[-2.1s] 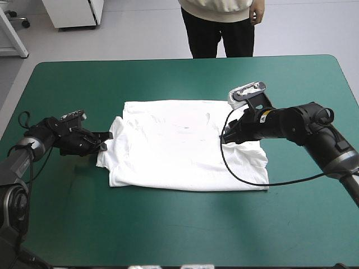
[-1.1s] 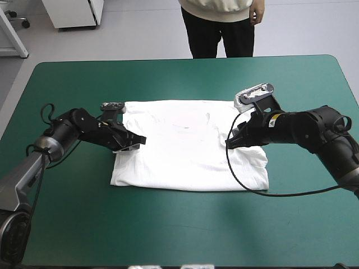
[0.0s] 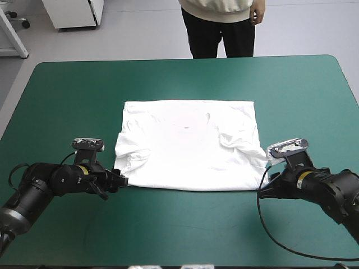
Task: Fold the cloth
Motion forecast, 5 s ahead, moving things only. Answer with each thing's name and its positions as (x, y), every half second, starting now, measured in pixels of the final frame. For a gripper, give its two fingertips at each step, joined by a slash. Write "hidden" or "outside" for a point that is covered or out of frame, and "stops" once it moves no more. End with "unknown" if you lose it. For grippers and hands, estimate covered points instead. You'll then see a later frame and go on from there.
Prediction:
white cloth shirt: (190, 146) (190, 146) (190, 146) (190, 146) (190, 148) (190, 157) (193, 164) (194, 152) (194, 144) (194, 142) (193, 141)
left gripper: (128, 181)/(120, 177) (133, 178)/(125, 184) (134, 178)/(128, 183) (135, 178)/(131, 182) (135, 179)/(133, 183) (130, 188)/(128, 192) (122, 190)/(120, 194) (131, 154)/(129, 157) (147, 125)/(145, 127) (156, 122)/(154, 123) (170, 124)/(167, 121)
right gripper: (257, 194)/(270, 179) (257, 194)/(270, 179) (251, 192)/(261, 181) (245, 190)/(253, 184) (242, 191)/(247, 188) (250, 203)/(252, 200) (260, 211)/(261, 207) (257, 176)/(259, 173) (247, 136)/(248, 133) (250, 125)/(255, 120) (279, 122)/(293, 112)

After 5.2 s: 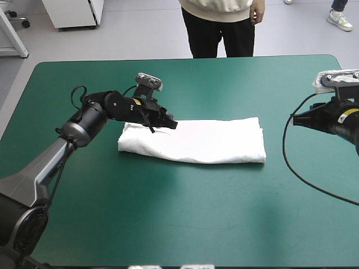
white cloth shirt: (193, 141) (193, 141) (193, 140) (192, 140) (191, 138) (190, 136) (178, 134) (162, 136) (151, 138) stops
left gripper: (177, 126)/(173, 119) (195, 137)/(190, 138) (198, 139)/(194, 141) (199, 138)/(194, 141) (193, 131)/(188, 131) (186, 123)/(182, 119) (139, 107)/(136, 94) (84, 116)/(76, 91) (79, 118)/(69, 95) (81, 114)/(71, 94) (83, 110)/(73, 92)
right gripper: (292, 120)/(310, 108) (279, 131)/(294, 124) (265, 133)/(276, 133) (250, 133)/(257, 141) (241, 128)/(247, 134) (234, 121)/(239, 125) (201, 114)/(204, 116) (143, 123)/(146, 124) (116, 140)/(120, 141) (147, 124)/(156, 125) (182, 109)/(196, 109)

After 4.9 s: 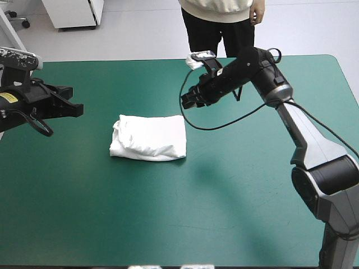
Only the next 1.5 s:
white cloth shirt: (149, 138) (149, 138) (153, 137) (252, 130)
left gripper: (83, 110)/(73, 92) (83, 109)/(73, 92) (83, 109)/(73, 91) (87, 108)/(80, 91)
right gripper: (182, 105)/(197, 105) (180, 125)/(191, 129) (182, 132)/(186, 135) (267, 114)/(271, 118)

